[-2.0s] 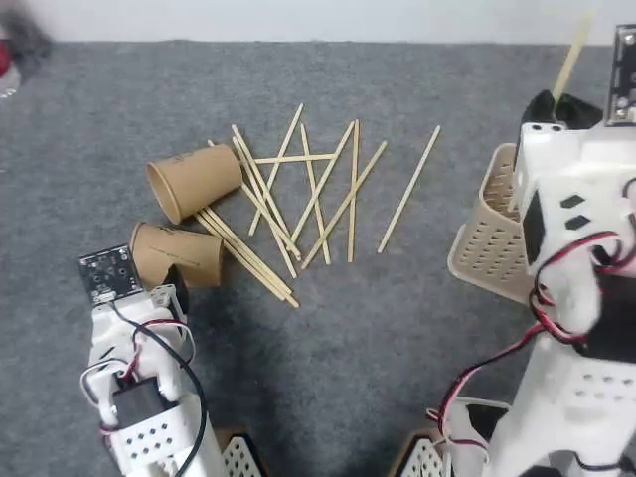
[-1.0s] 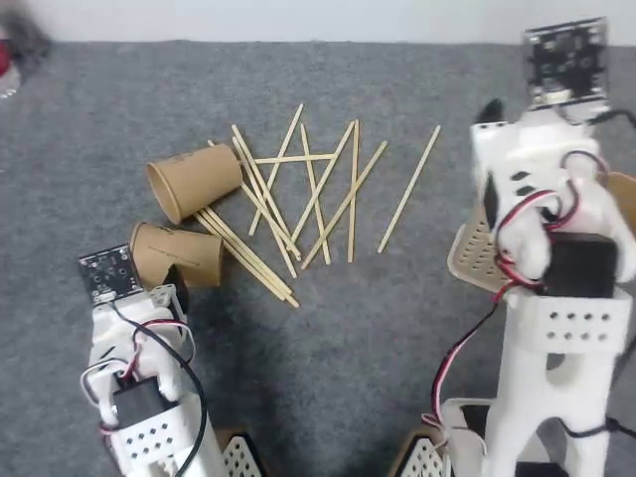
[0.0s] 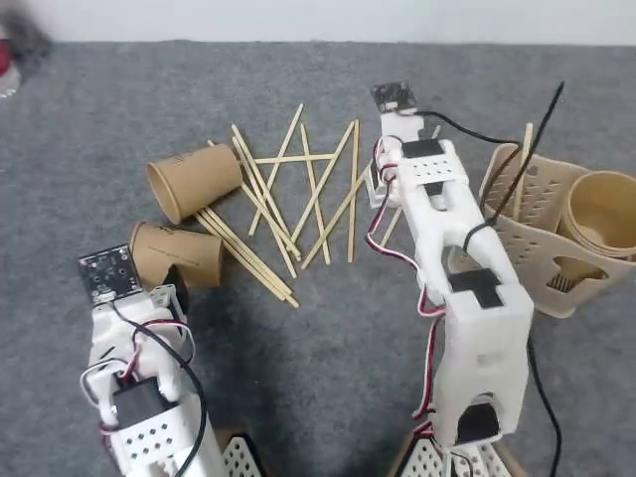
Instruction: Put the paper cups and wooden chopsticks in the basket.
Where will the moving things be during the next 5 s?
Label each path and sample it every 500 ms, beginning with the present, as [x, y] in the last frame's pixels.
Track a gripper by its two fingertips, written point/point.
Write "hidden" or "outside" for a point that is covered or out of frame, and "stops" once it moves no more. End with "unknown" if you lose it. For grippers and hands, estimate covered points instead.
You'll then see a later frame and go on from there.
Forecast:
wooden chopstick: [521, 189] [520, 189] [516, 189] [505, 191] [504, 191] [504, 191] [504, 191] hidden [504, 191] stops
wooden chopstick: [408, 189] [405, 186] [389, 183] [433, 119] [537, 84] [541, 129] [520, 124] hidden [508, 188] stops
wooden chopstick: [354, 191] [354, 191] [354, 191] [354, 191] [354, 191] [354, 191] [354, 191] [354, 191] [354, 191] [354, 191] [356, 159]
wooden chopstick: [344, 205] [344, 205] [327, 200] stops
wooden chopstick: [266, 161] [266, 161] [266, 161] [266, 161] [266, 161] [266, 161] [266, 161] [266, 161] [266, 161] [266, 161] [258, 137]
right gripper: [386, 181]/[421, 177] [390, 179]/[417, 175] [382, 170]/[390, 167] [430, 117]/[439, 115] [531, 74]/[543, 75] [536, 116]/[549, 118] [487, 130]/[528, 130] [403, 151]/[449, 143] [339, 186]/[373, 174] [337, 175]/[365, 167] [348, 151]/[356, 148]

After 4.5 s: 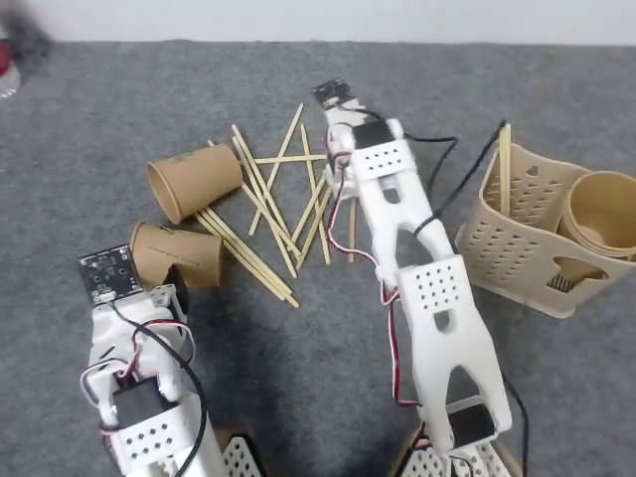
wooden chopstick: [354, 191] [356, 159] [430, 76] [506, 54] [534, 76] [550, 98] [531, 181] [496, 303] [479, 401] [480, 411] [481, 414]
wooden chopstick: [266, 161] [258, 137] [249, 127] stops
right gripper: [337, 175]/[365, 167] [348, 151]/[356, 148] [421, 57]/[433, 54] [494, 21]/[509, 20] [527, 58]/[541, 58] [542, 101]/[555, 102] [531, 139]/[555, 141] [511, 173]/[554, 174] [491, 222]/[538, 218] [433, 345]/[445, 314] [399, 395]/[393, 355]

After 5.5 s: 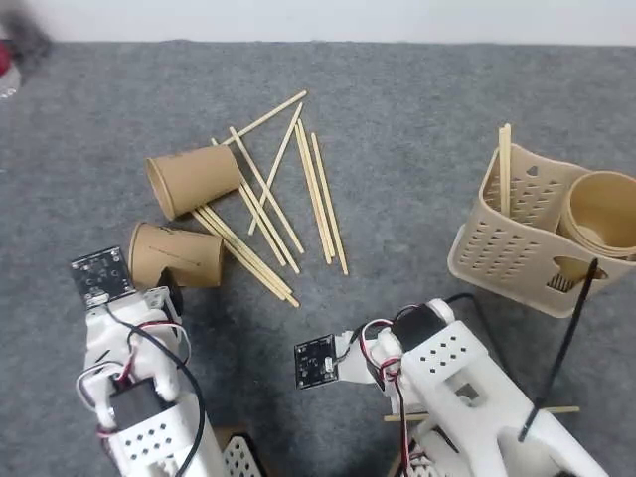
left gripper: [118, 281]/[166, 268] [118, 281]/[166, 268] [187, 248]/[240, 249] [317, 315]/[359, 343] [393, 364]/[405, 403] [413, 373]/[417, 413] [416, 373]/[421, 412] [411, 372]/[417, 412] [406, 364]/[415, 404] [398, 344]/[414, 385] [397, 354]/[412, 394]
right gripper: [396, 391]/[388, 354] [392, 334]/[396, 296] [465, 197]/[509, 173] outside outside outside outside outside outside outside outside

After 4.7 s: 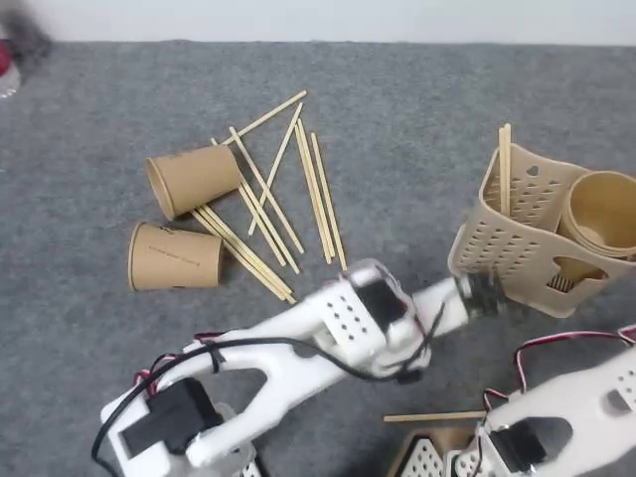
wooden chopstick: [481, 414] [481, 414] [481, 414] [481, 415] [481, 415] [481, 415] [488, 411] [495, 398] [485, 368] [469, 327] [469, 288]
left gripper: [396, 336]/[413, 378] [397, 366]/[410, 405] [396, 370]/[407, 410] [396, 374]/[405, 414] [400, 381]/[407, 422] [404, 391]/[410, 431] [403, 390]/[406, 411] [411, 389]/[413, 398] [412, 372]/[414, 381] [408, 337]/[411, 346] [410, 286]/[412, 295]

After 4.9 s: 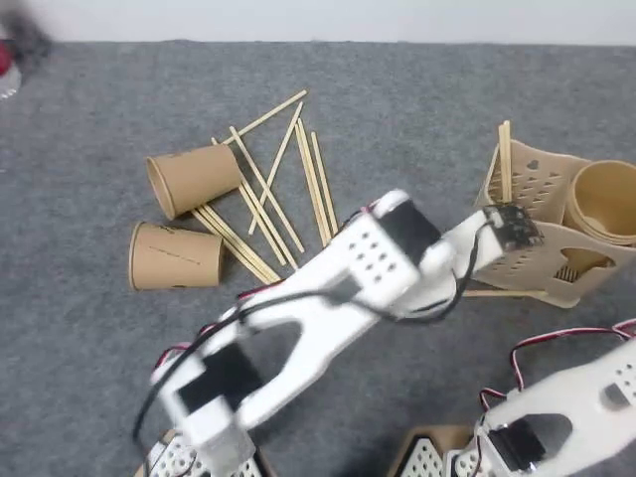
wooden chopstick: [467, 293] [475, 269] [482, 244] [483, 229] [479, 219] [490, 205] [495, 219] [460, 292] [392, 336] stops
left gripper: [410, 289]/[412, 298] [410, 275]/[412, 284] [410, 261]/[412, 270] [409, 248]/[412, 257] [409, 235]/[412, 243] [417, 211]/[427, 238] [402, 203]/[423, 248] [297, 216]/[325, 255] [189, 255]/[226, 277] [121, 268]/[167, 261] [138, 274]/[182, 269]
right gripper: outside outside outside outside outside outside outside outside outside [416, 256]/[454, 232] [372, 319]/[402, 296]

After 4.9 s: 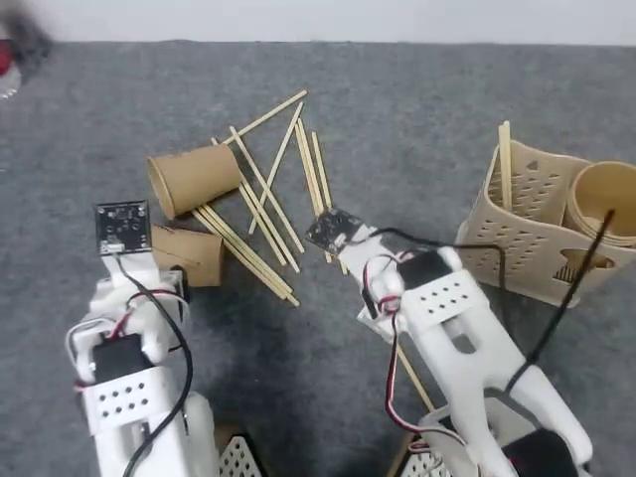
wooden chopstick: [505, 188] [505, 188] [505, 188] [505, 188] hidden [505, 188] hidden [492, 292] [450, 376] [441, 393] [441, 393]
wooden chopstick: [509, 185] [509, 185] [509, 185] [509, 185] [509, 185] [509, 185] hidden [494, 297] hidden hidden hidden
wooden chopstick: [392, 336] [392, 336] [383, 329] [404, 291] [484, 189] [562, 104] [555, 144] [561, 139] [584, 133] [586, 134] [573, 142]
beige plastic basket: [552, 225] [552, 225] [552, 225] [552, 225] [552, 225] [552, 225] [552, 257] [549, 286] [530, 328] [527, 336] [527, 336]
stack of brown paper cups: [604, 214] [604, 214] [604, 214] [604, 214] [604, 214] hidden [606, 268] [599, 306] hidden hidden hidden
left gripper: [135, 273]/[180, 267] [149, 279]/[192, 275] [154, 289]/[196, 285] [157, 295]/[199, 292] stops
right gripper: [372, 316]/[402, 292] [375, 332]/[402, 309] [371, 327]/[386, 314] [397, 292]/[405, 287] [481, 200]/[492, 196] [552, 122]/[564, 125] [547, 162]/[558, 164] [553, 155]/[564, 158] [577, 138]/[588, 141] [578, 145]/[591, 148] [565, 157]/[579, 160]

